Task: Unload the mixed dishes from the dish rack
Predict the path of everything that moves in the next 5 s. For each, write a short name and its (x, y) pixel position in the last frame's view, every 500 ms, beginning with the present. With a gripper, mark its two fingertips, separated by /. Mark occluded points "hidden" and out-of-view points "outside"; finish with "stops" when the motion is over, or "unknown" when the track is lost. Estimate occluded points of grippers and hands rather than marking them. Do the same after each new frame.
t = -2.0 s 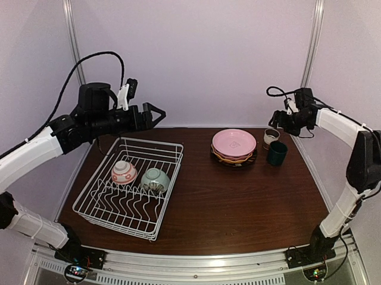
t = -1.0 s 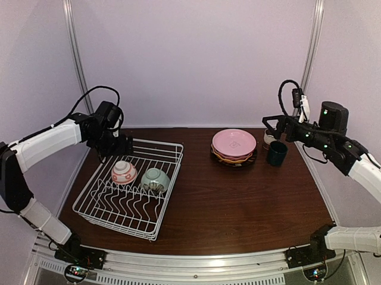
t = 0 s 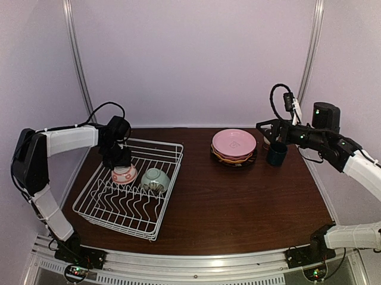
red and white patterned bowl: (124, 173) (126, 172) (124, 169) (126, 154) (129, 145) (133, 141) (139, 142) (145, 144) (192, 134) (267, 150) (285, 167)
robot's left gripper: (115, 165)/(129, 165) (118, 163)/(129, 163) (115, 161)/(127, 161) (115, 147)/(126, 146) (117, 136)/(128, 134) (121, 133)/(130, 130) (127, 132)/(135, 128) (126, 130)/(138, 123) (122, 130)/(138, 122) (123, 131)/(139, 124) (123, 135)/(140, 130)
robot's right gripper: (256, 126)/(271, 126) (253, 127)/(268, 128) (228, 133)/(241, 136) (173, 145)/(184, 149) (153, 141)/(160, 149) (145, 137)/(147, 146) (144, 133)/(143, 137) (146, 134)/(146, 135) (182, 127)/(182, 127) (254, 148)/(254, 148) (277, 171)/(278, 171)

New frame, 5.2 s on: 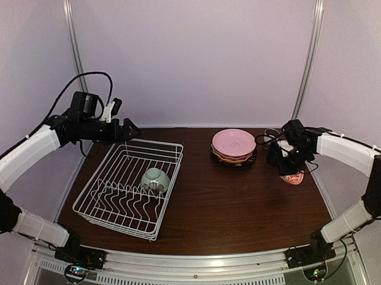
robot's left gripper: (124, 137)/(141, 133) (126, 146)/(143, 143) (130, 167)/(146, 164) (133, 175)/(149, 170) (134, 179)/(149, 172) (141, 182)/(153, 176) (141, 182)/(155, 176) stops
robot's right gripper: (281, 174)/(282, 174) (282, 183)/(283, 182) (280, 183)/(287, 181) (273, 173)/(287, 168) (235, 155)/(252, 152) (199, 158)/(214, 159) (174, 159)/(188, 162) (168, 164)/(179, 168) (167, 169)/(175, 172) (168, 169)/(174, 172) (160, 171)/(173, 176)

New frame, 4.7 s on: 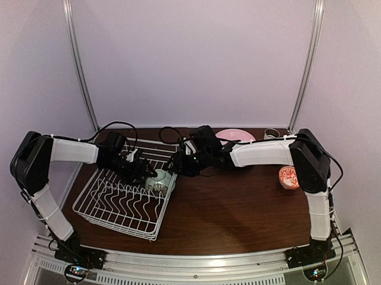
pale green bowl: (160, 182) (160, 182) (160, 182) (160, 182) (159, 182) (158, 182) (157, 181) (155, 179) (155, 179) (154, 177) (155, 174)
robot's left gripper: (144, 183)/(157, 176) (143, 183)/(157, 176) (143, 183)/(157, 175) (142, 183)/(156, 175) (142, 183)/(156, 175) (144, 184)/(157, 175) (143, 184)/(157, 175) (142, 178)/(154, 171) (143, 176)/(153, 168) (146, 172)/(153, 164) (152, 170)/(155, 164)
robot's right gripper: (164, 169)/(175, 173) (157, 171)/(173, 178) (168, 178)/(184, 187) (163, 173)/(177, 185) (162, 177)/(175, 189) (159, 176)/(172, 189) (158, 176)/(170, 189) (159, 176)/(170, 188) (159, 176)/(169, 188) (158, 172)/(168, 186) (156, 171)/(165, 185)

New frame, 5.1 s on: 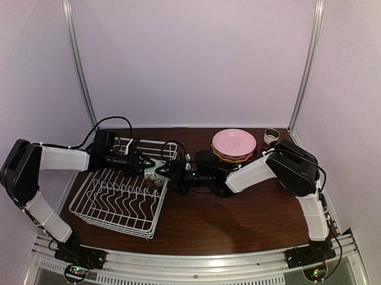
pale green bowl: (155, 174) (156, 172) (157, 168) (152, 158) (148, 148) (156, 149) (185, 171) (211, 192) (222, 202) (224, 203) (226, 201)
white wire dish rack: (124, 187) (125, 190) (128, 190) (130, 190) (132, 189) stops
robot's left gripper: (152, 170)/(155, 165) (154, 166)/(155, 165) (155, 161)/(156, 160) (154, 155)/(155, 154) (148, 145)/(149, 144) (153, 147)/(154, 147) (179, 177)/(180, 179) (202, 212)/(201, 214) (210, 219)/(209, 221) (210, 217)/(210, 219) (216, 203)/(210, 219)
robot's right gripper: (156, 171)/(165, 184) (157, 171)/(167, 184) (159, 170)/(171, 182) (168, 164)/(181, 176) (173, 154)/(186, 165) (223, 112)/(238, 119) (247, 123)/(266, 123) (235, 159)/(250, 152) (220, 189)/(231, 179) (223, 196)/(226, 193) (226, 192)/(227, 191)

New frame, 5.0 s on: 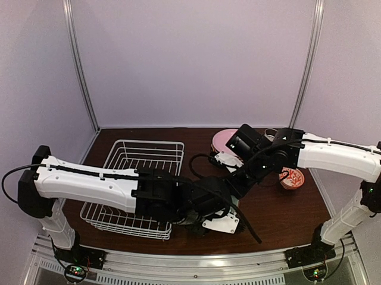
pale green bowl: (225, 202) (239, 193) (252, 184) (256, 178) (275, 171) (292, 171) (295, 172) (293, 175) stops
robot's left gripper: (215, 204)/(210, 219) (219, 182)/(211, 216) (214, 177)/(210, 212) (200, 158)/(207, 192) (200, 161)/(208, 194) (200, 162)/(208, 194) (198, 161)/(206, 193) (197, 161)/(206, 193) (197, 161)/(206, 192) (196, 159)/(206, 190) (190, 150)/(204, 177)
robot's right gripper: (225, 192)/(226, 191) (245, 189)/(246, 188) (260, 184)/(261, 183) (255, 182)/(256, 182) (288, 166)/(289, 166) (305, 176)/(306, 176) (304, 176)/(305, 177) (301, 175)/(304, 177) (303, 171)/(308, 174) (302, 178)/(305, 180) (296, 161)/(310, 172)

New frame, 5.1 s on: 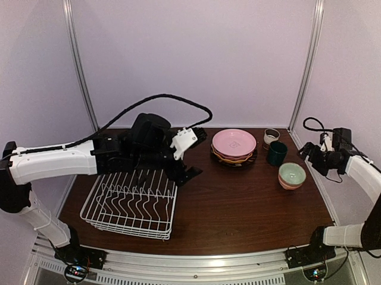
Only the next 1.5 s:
robot's left gripper: (186, 146)/(201, 171) (159, 129)/(179, 135) (149, 146)/(168, 147) (142, 158)/(162, 156)
robot's right gripper: (297, 153)/(312, 164) (273, 137)/(289, 144) (238, 169)/(258, 170) (226, 181)/(247, 180)

